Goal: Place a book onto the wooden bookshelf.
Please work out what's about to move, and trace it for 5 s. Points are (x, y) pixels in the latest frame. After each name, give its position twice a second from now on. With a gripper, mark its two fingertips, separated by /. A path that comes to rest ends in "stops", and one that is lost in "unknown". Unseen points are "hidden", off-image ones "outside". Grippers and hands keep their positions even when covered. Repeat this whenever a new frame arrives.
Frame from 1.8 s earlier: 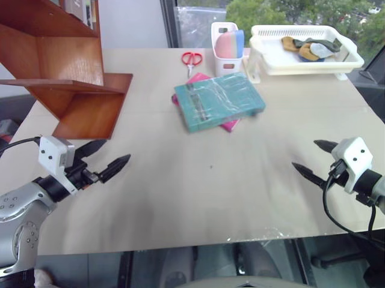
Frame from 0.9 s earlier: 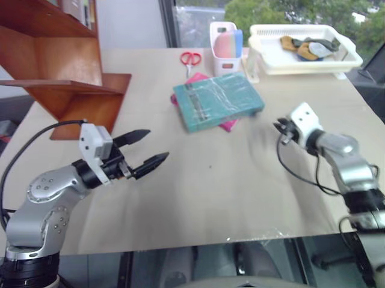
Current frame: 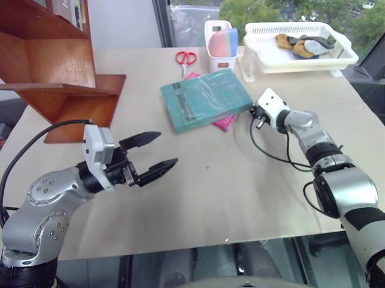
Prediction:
teal plastic-wrapped book: (206, 100) (200, 101) (199, 101) (198, 101) (198, 101) (200, 100) (204, 99) (208, 99) (210, 100) (212, 94) (214, 90)
left gripper: (161, 133)/(178, 159) (160, 133)/(178, 157) (165, 139)/(183, 160) (147, 140)/(168, 160) (128, 142)/(153, 160) (126, 143)/(151, 160) (173, 127)/(181, 136) (196, 114)/(195, 124) (199, 107)/(197, 121) (197, 100)/(196, 113) (196, 95)/(196, 106)
right gripper: (251, 107)/(249, 110) (244, 110)/(242, 113) (251, 127)/(249, 131) (227, 120)/(224, 124) (202, 113)/(199, 117) (185, 97)/(180, 106) (242, 120)/(231, 144) (270, 127)/(254, 157) (274, 123)/(257, 152) (273, 119)/(255, 147) (270, 117)/(251, 146)

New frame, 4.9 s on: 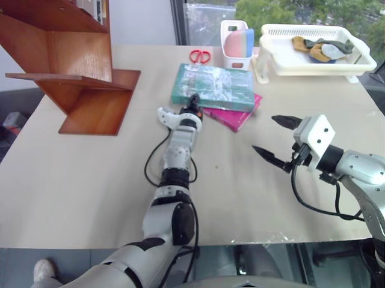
teal plastic-wrapped book: (213, 88) (217, 98) (219, 104) (215, 104) (217, 105) (218, 105) (217, 105) (224, 83) (218, 52) (165, 26) (94, 35)
left gripper: (196, 94)/(196, 104) (198, 103)/(197, 113) (197, 107)/(196, 117) (191, 104)/(192, 115) (207, 107)/(206, 125) (212, 107)/(210, 124) (212, 109)/(210, 120) (215, 103)/(210, 106) (197, 81)/(189, 74) (136, 45)/(130, 32) (75, 42)/(73, 30)
right gripper: (271, 117)/(251, 146) (268, 118)/(249, 147) (267, 120)/(248, 148) (266, 122)/(247, 149) (267, 122)/(247, 148) (267, 123)/(247, 149) (271, 125)/(251, 151) (269, 124)/(250, 150) (265, 121)/(246, 147) (262, 108)/(243, 135) (256, 85)/(237, 119)

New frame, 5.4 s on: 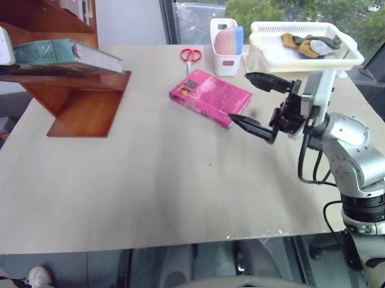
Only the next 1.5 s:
teal plastic-wrapped book: (60, 58) (58, 71) (55, 64) (60, 73)
left gripper: (45, 68)/(42, 56) (32, 80)/(36, 63) (38, 59)/(30, 41) (131, 124)/(108, 93)
right gripper: (244, 75)/(227, 114) (232, 75)/(216, 116) (231, 77)/(216, 117) (254, 119)/(243, 151)

